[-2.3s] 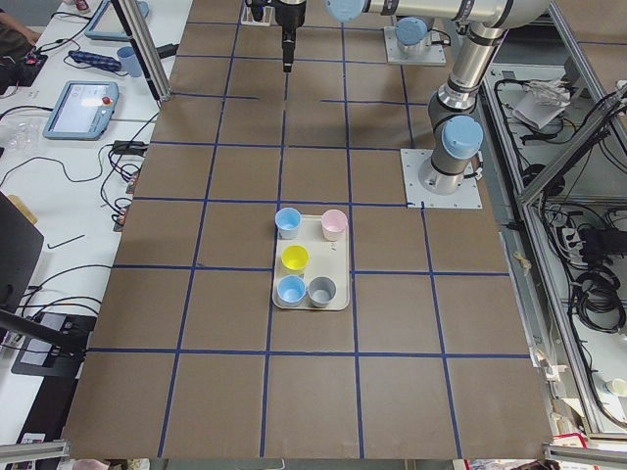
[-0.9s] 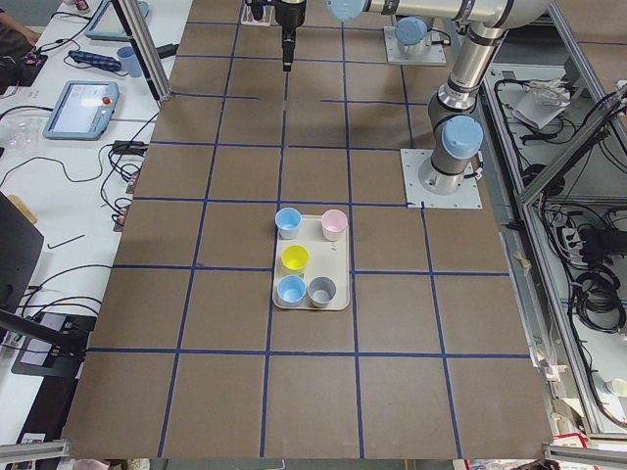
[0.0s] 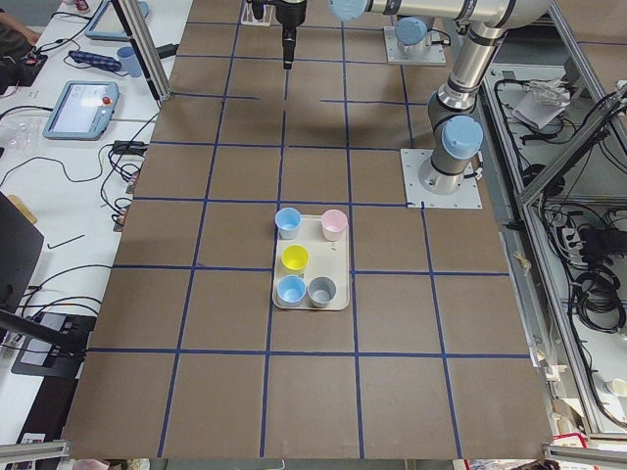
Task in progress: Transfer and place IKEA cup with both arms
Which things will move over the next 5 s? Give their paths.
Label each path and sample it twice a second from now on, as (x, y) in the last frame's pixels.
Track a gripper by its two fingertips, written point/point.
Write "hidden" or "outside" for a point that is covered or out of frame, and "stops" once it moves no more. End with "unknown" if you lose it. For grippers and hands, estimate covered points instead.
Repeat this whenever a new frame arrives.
robot's left gripper: (287, 69)/(288, 48) (290, 65)/(289, 39) (292, 62)/(289, 31) (291, 45)/(287, 12) (295, 21)/outside (300, 7)/outside (295, 13)/outside (301, 4)/outside outside outside outside

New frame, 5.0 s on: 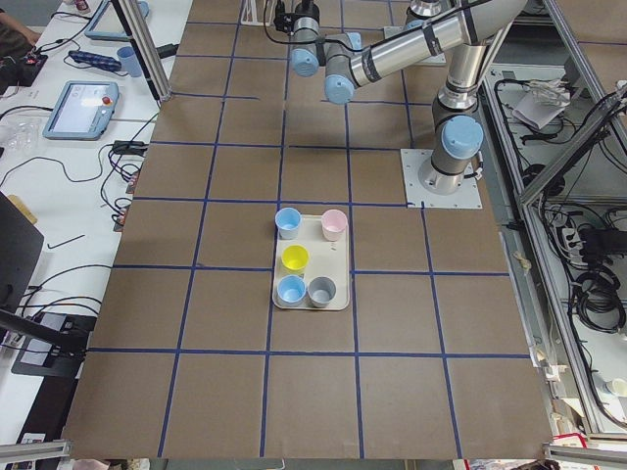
cream plastic cup: hidden hidden hidden hidden hidden hidden (282, 82) (298, 125) (314, 170) (323, 204) (326, 222)
robot's left gripper: outside outside outside outside outside (285, 43)/(285, 42) (284, 94)/(284, 93) (297, 145)/(297, 144) (311, 181)/(311, 179) (319, 219)/(319, 217) (324, 244)/(324, 243)

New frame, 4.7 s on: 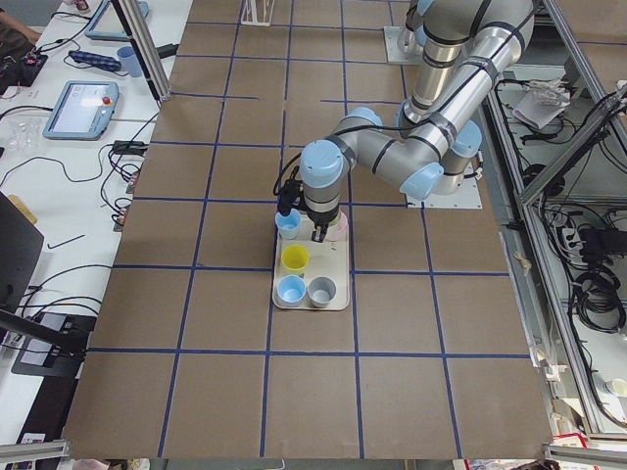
cream plastic cup: (326, 217) (327, 227) (327, 236) (327, 245) (328, 250) (328, 254) stops
robot's left gripper: (323, 232)/(324, 231) (325, 252)/(325, 250) (325, 257)/(325, 255) (326, 258)/(326, 256) (327, 259)/(328, 258) (328, 261)/(328, 260) (326, 269)/(329, 254) (326, 269)/(329, 254) (324, 270)/(328, 252) (319, 268)/(326, 242) (303, 210)/(310, 185)

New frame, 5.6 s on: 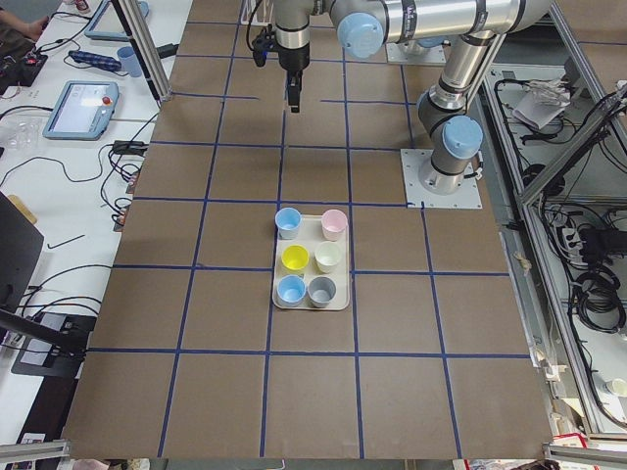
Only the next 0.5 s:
robot's left gripper: (296, 113)/(298, 92) (291, 82)/(290, 62)

